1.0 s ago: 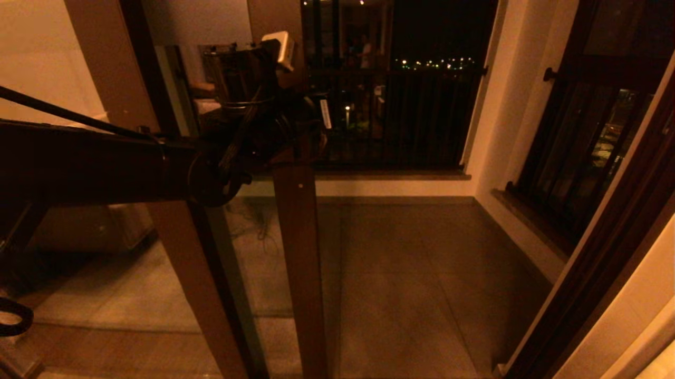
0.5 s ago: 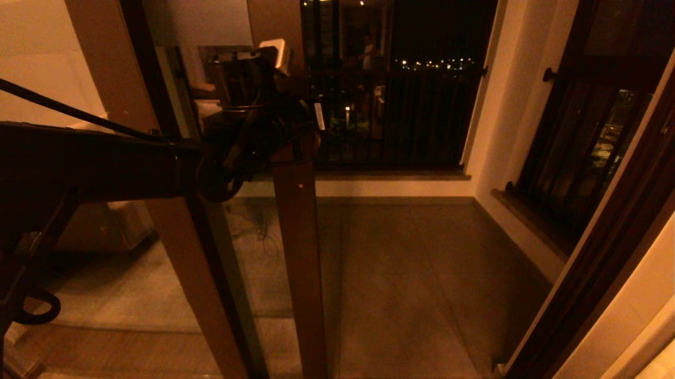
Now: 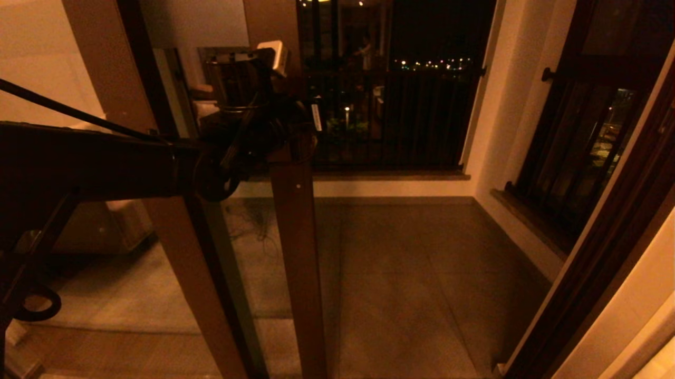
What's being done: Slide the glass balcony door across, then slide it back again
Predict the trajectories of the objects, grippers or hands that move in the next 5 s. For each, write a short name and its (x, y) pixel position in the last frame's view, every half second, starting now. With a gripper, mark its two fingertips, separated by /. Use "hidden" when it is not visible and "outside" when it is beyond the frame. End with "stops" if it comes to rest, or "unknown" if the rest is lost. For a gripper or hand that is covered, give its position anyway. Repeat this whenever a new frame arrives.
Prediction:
brown-framed sliding glass door: (162, 192) (157, 193) (151, 193) (143, 195) (137, 196) (132, 196) (127, 197) stops
robot's left gripper: (305, 91)/(307, 91) (295, 92)/(296, 92) (282, 91)/(283, 91) (268, 93)/(269, 92) (256, 93)/(257, 92) (250, 95)/(251, 95) (236, 95)/(238, 95) (228, 94)/(229, 94) (238, 89)/(240, 89) (145, 137)/(147, 137) outside

